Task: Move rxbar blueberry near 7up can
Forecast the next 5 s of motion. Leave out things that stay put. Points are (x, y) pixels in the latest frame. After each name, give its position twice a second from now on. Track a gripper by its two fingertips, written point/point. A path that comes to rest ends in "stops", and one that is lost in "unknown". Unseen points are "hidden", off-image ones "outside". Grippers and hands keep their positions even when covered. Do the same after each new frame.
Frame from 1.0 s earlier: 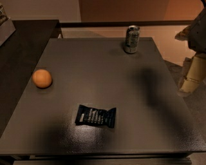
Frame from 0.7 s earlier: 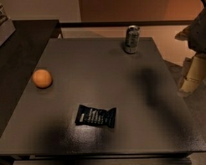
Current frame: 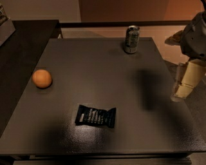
dark blue rxbar blueberry bar: (96, 117) (96, 117) (96, 117) (96, 117) (96, 117) (96, 117) (96, 117) (97, 116) (99, 114) (107, 100) (117, 81)
robot gripper: (165, 42)/(174, 99) (151, 54)/(160, 113) (135, 67)/(144, 126) (123, 76)/(129, 135) (115, 83)/(119, 139) (108, 89)/(111, 140) (102, 95)/(104, 141) (99, 103)/(100, 127) (101, 104)/(101, 120) (110, 91)/(109, 106) (121, 73)/(119, 86)

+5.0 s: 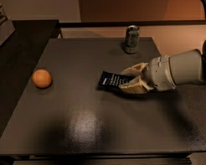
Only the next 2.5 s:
dark blue rxbar blueberry bar: (117, 81) (126, 67) (132, 58) (133, 57) (134, 58) (135, 60)
robot gripper: (121, 73)/(119, 86) (131, 60)/(128, 72) (136, 52)/(134, 63) (137, 50)/(135, 60) (138, 50)/(135, 60) (138, 51)/(135, 62)

